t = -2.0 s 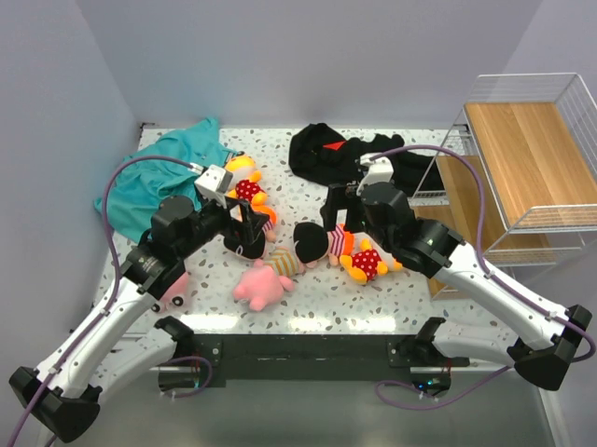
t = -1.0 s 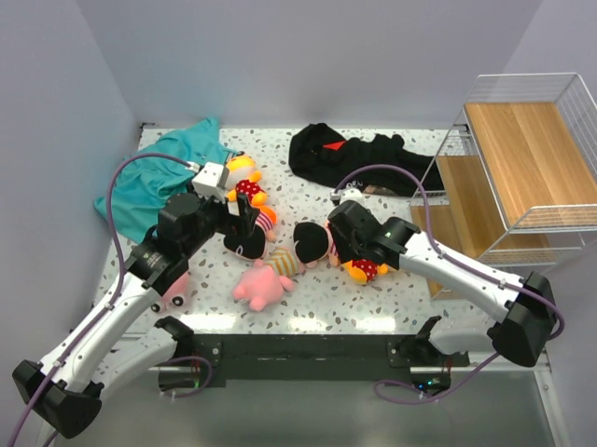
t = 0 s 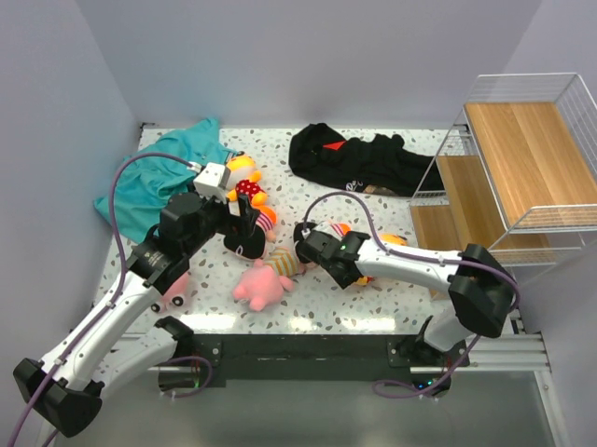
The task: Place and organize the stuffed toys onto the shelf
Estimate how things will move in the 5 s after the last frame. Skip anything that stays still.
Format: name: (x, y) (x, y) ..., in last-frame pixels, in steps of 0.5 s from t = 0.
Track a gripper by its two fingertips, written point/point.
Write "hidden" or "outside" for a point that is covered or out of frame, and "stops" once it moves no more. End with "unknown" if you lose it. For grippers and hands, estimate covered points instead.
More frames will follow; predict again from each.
yellow plush in red polka-dot shirt: (375, 258) (373, 254) (376, 202) (371, 147) (404, 104) (484, 65) (492, 80) (508, 93) (538, 105) stops
robot's right gripper: (350, 277)/(360, 269) (368, 252)/(368, 252) (353, 202)/(353, 202) (349, 154)/(350, 154) (390, 107)/(390, 107) (464, 84)/(464, 84) (455, 94)/(456, 94) (485, 100)/(485, 100) (504, 109)/(505, 109) (484, 119)/(497, 108) (495, 120)/(511, 108)

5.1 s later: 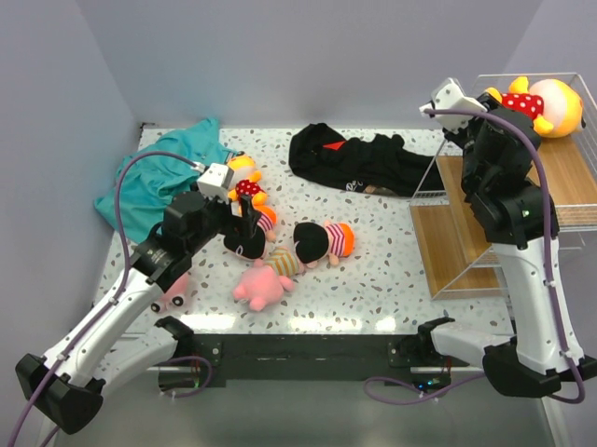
yellow plush in red polka-dot shirt: (245, 182) (245, 182) (245, 182) (245, 182) (245, 182) (246, 181) (260, 179) (286, 172) (292, 172) (289, 180) (290, 185)
robot's left gripper: (228, 203)/(259, 212) (227, 203)/(259, 212) (222, 203)/(254, 209) (209, 186)/(242, 183) (231, 190)/(254, 185) (248, 187)/(249, 187) (263, 182)/(263, 182) (283, 177)/(283, 177) (282, 188)/(282, 188) (280, 192)/(280, 192) (280, 198)/(280, 198)
robot's right gripper: (495, 122)/(512, 109) (476, 131)/(504, 109) (446, 113)/(483, 90) (361, 144)/(382, 132) (315, 203)/(331, 190) (318, 208)/(334, 194) (318, 214)/(334, 199) (300, 224)/(314, 197) (287, 221)/(298, 190) (274, 220)/(282, 188) (275, 222)/(279, 195)

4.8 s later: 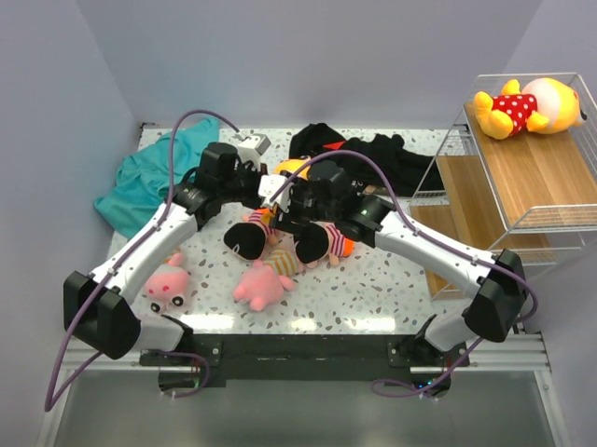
yellow plush in red polka-dot shirt: (289, 185) (292, 185) (301, 199) (321, 166) (404, 101) (482, 75) (534, 103) (551, 134) (546, 160) (550, 167) (546, 169)
robot's left gripper: (280, 198)/(280, 198) (282, 196)/(282, 196) (263, 179)/(286, 184) (234, 170)/(265, 172) (230, 178)/(262, 180) stops
robot's right gripper: (273, 221)/(278, 193) (277, 210)/(278, 206) (289, 196)/(289, 196) (326, 148)/(326, 148) (414, 85)/(415, 84) (503, 58)/(504, 58) (581, 86)/(582, 86) (516, 131)/(517, 131) (504, 144)/(504, 144) (505, 154)/(517, 150) (497, 157)/(522, 146)

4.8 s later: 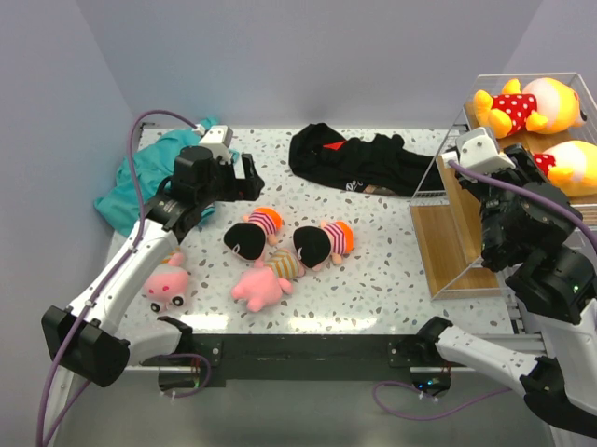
black-haired doll with orange shorts: (253, 234) (253, 234) (253, 234) (253, 234) (253, 234) (253, 234) (253, 234) (253, 234) (256, 219) (259, 210) (262, 211)
robot's left gripper: (230, 180)/(262, 182) (230, 181)/(262, 183) (226, 182)/(258, 183) (203, 181)/(238, 182) (185, 188)/(221, 183) (215, 208)/(245, 203) (239, 213)/(263, 211) (253, 227)/(257, 227) (256, 217)/(256, 217) (252, 209)/(253, 209) (256, 209)/(256, 209)
robot's right gripper: (498, 158)/(523, 147) (491, 152)/(517, 141) (479, 128)/(524, 109) (384, 127)/(417, 109) (310, 221)/(327, 210) (292, 229)/(308, 221) (305, 238)/(321, 229) (306, 245)/(321, 236) (293, 244)/(311, 234) (273, 217)/(294, 204) (284, 210)/(300, 199)

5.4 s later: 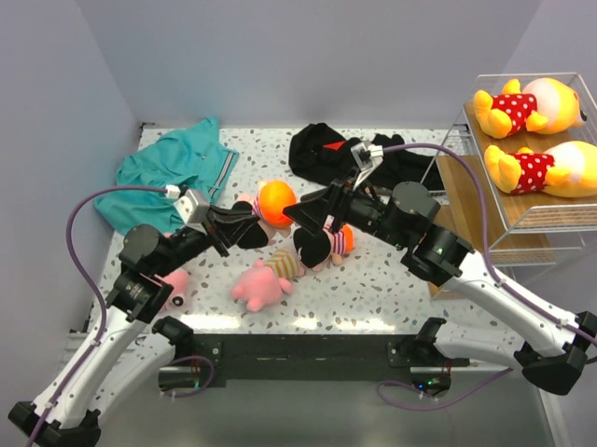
black-haired doll with orange shorts: (264, 214) (262, 214) (262, 214) (293, 205) (361, 177) (413, 155) (447, 160) (466, 168) (471, 168) stops
robot's left gripper: (258, 214)/(258, 214) (256, 215)/(256, 215) (255, 214)/(255, 215) (240, 194)/(266, 217) (206, 189)/(241, 198) stops
robot's right gripper: (284, 209)/(300, 198) (276, 208)/(293, 197) (277, 209)/(283, 205) (300, 203)/(300, 203) (343, 185)/(343, 185) (390, 158)/(390, 158) (425, 168)/(426, 167) (446, 175)/(449, 172) (451, 172)/(458, 164) (435, 178)/(449, 159) (425, 167)/(432, 159)

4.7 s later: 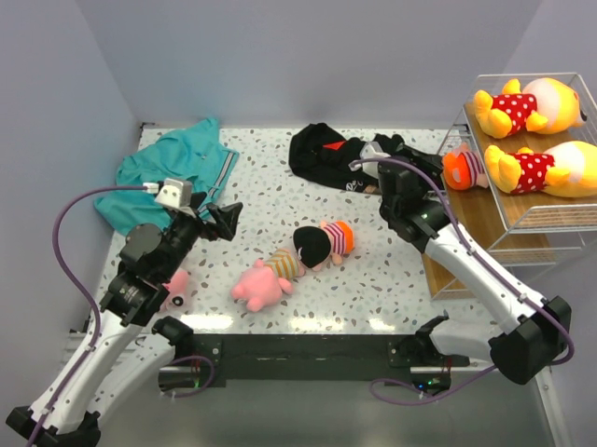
black-haired doll with orange shorts: (323, 243) (323, 243) (323, 243) (323, 243) (323, 243) (323, 243) (323, 243) (302, 198) (297, 209) (299, 218) (299, 215)
robot's left gripper: (207, 193)/(241, 202) (205, 193)/(240, 202) (206, 193)/(240, 202) (214, 199)/(248, 202) (258, 211)/(284, 217) (287, 221)/(309, 227) (304, 229)/(307, 230) (286, 189)/(286, 189) (272, 206)/(272, 206) (269, 211)/(269, 211) (261, 204)/(262, 204)
robot's right gripper: (424, 175)/(438, 156) (437, 168)/(443, 160) (426, 165)/(436, 153) (332, 209)/(355, 185) (324, 236)/(350, 213) (327, 240)/(352, 217) (325, 240)/(350, 219) (309, 224)/(331, 207) (320, 205)/(339, 178) (327, 216)/(346, 189) (333, 235)/(345, 200)

